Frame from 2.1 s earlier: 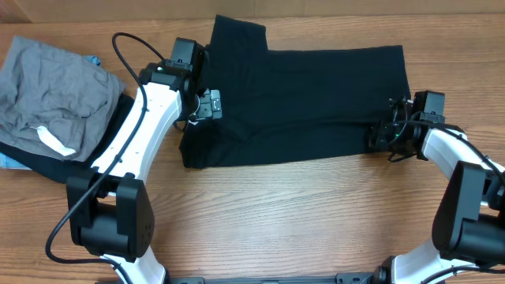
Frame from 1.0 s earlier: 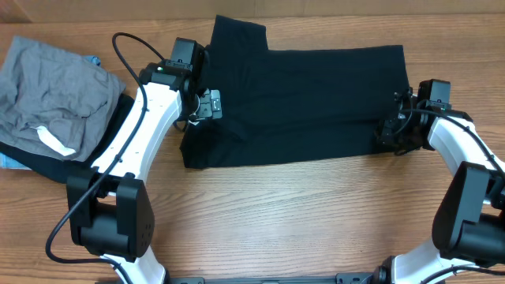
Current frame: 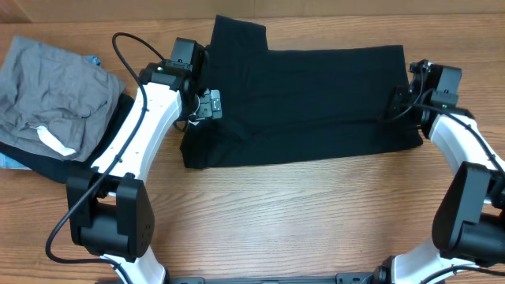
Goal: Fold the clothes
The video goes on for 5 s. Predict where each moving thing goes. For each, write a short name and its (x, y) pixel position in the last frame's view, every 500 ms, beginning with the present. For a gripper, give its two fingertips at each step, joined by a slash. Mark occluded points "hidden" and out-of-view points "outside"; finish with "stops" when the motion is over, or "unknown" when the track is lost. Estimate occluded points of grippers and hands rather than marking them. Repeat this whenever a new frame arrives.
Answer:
robot's left gripper: (174, 118)/(212, 113) (174, 117)/(212, 112) (174, 117)/(212, 112) (174, 117)/(212, 112) (174, 117)/(212, 112) (174, 117)/(212, 112) (176, 113)/(213, 107) (218, 101)/(218, 101) (246, 124)/(247, 124) (237, 132)/(249, 143) (238, 132)/(246, 140)
robot's right gripper: (390, 96)/(396, 98) (393, 120)/(393, 120) (389, 120)/(389, 120) (386, 113)/(386, 113) (385, 108)/(388, 110) (412, 95)/(431, 108) (406, 92)/(437, 114) stops

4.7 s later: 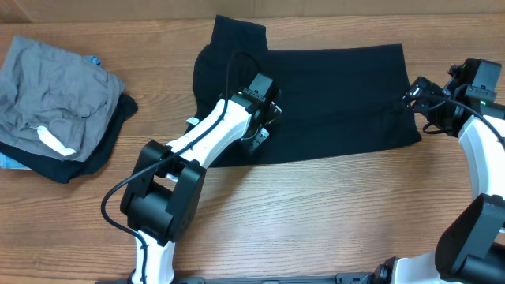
robot's left gripper: (238, 132)/(248, 141) (233, 128)/(250, 144) (236, 129)/(248, 140) (236, 134)/(244, 142) (239, 124)/(239, 124) (237, 94)/(255, 110) (236, 115)/(243, 119) (208, 129)/(218, 131) (190, 128)/(191, 128) (207, 125)/(207, 125) (201, 142)/(201, 142)

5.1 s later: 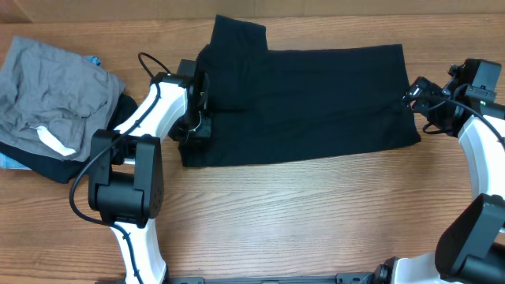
black t-shirt: (297, 101) (296, 101) (296, 101) (296, 101) (296, 105) (296, 114) (296, 123) stops
robot's left gripper: (197, 141)/(197, 141) (193, 145)/(195, 145) (198, 142)/(203, 142) (198, 139)/(205, 139) (200, 138)/(204, 138) (194, 169)/(195, 169) (194, 155)/(195, 155) (184, 46)/(219, 47) (210, 39)/(237, 43) (215, 41)/(240, 45) (213, 44)/(236, 49)
robot's right gripper: (406, 93)/(437, 115) (406, 93)/(437, 114) (403, 99)/(434, 121) (398, 123)/(398, 123) (389, 134)/(389, 134) (389, 163)/(389, 163) (396, 164)/(396, 164) (398, 83)/(431, 103) (402, 71)/(436, 87) stops

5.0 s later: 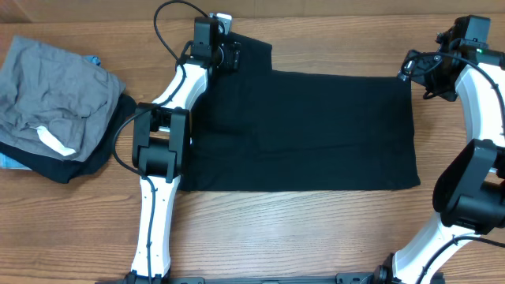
robot's left gripper: (213, 44)/(236, 49) (221, 40)/(229, 42) (215, 36)/(234, 42) (233, 33)/(248, 37) (242, 45)/(257, 48) (244, 49)/(258, 50) (245, 49)/(253, 50) (246, 43)/(246, 43) (238, 62)/(238, 62) (211, 41)/(237, 41) (210, 34)/(234, 40)

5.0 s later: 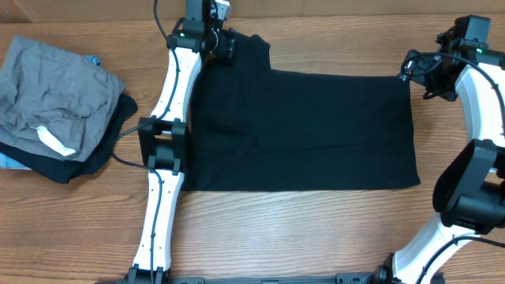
robot's left gripper: (210, 34)/(234, 40) (210, 44)/(229, 50) (214, 51)/(228, 55) (215, 30)/(233, 35) (219, 41)/(233, 45) (227, 49)/(227, 49) (223, 47)/(225, 47) (225, 37)/(226, 37) (203, 35)/(235, 37) (205, 45)/(235, 48) (222, 41)/(225, 42)
robot's right gripper: (401, 71)/(436, 87) (402, 71)/(436, 87) (401, 71)/(436, 87) (401, 71)/(436, 87) (401, 71)/(436, 87) (401, 71)/(436, 87) (401, 71)/(436, 87) (409, 46)/(444, 61) (391, 69)/(425, 78) (392, 78)/(412, 81) (401, 79)/(402, 79)

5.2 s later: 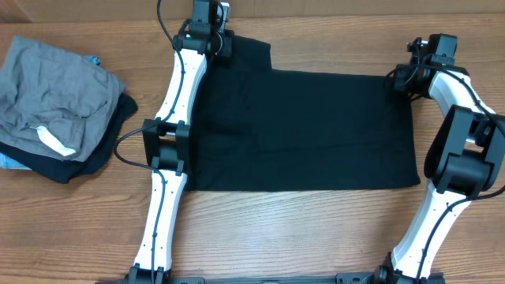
black t-shirt: (296, 126) (296, 125) (297, 127) (297, 128) (297, 130) (297, 132) (294, 138) (291, 144) (289, 150) (287, 153) (287, 154)
robot's left gripper: (224, 41)/(224, 41) (219, 30)/(219, 30) (217, 45)/(217, 45) (215, 39)/(215, 39) (213, 58)/(213, 58) (212, 59)/(212, 59) (221, 60)/(221, 60) (209, 88)/(209, 88) (202, 114)/(203, 114) (193, 127)/(193, 127) (192, 147)/(193, 147)
robot's right gripper: (401, 79)/(401, 79) (400, 83)/(400, 83) (402, 73)/(402, 73) (400, 78)/(400, 78) (405, 82)/(405, 82) (409, 89)/(409, 89) (404, 100)/(404, 100) (411, 116)/(411, 116) (412, 133)/(412, 133) (405, 147)/(405, 147) (408, 161)/(408, 161)

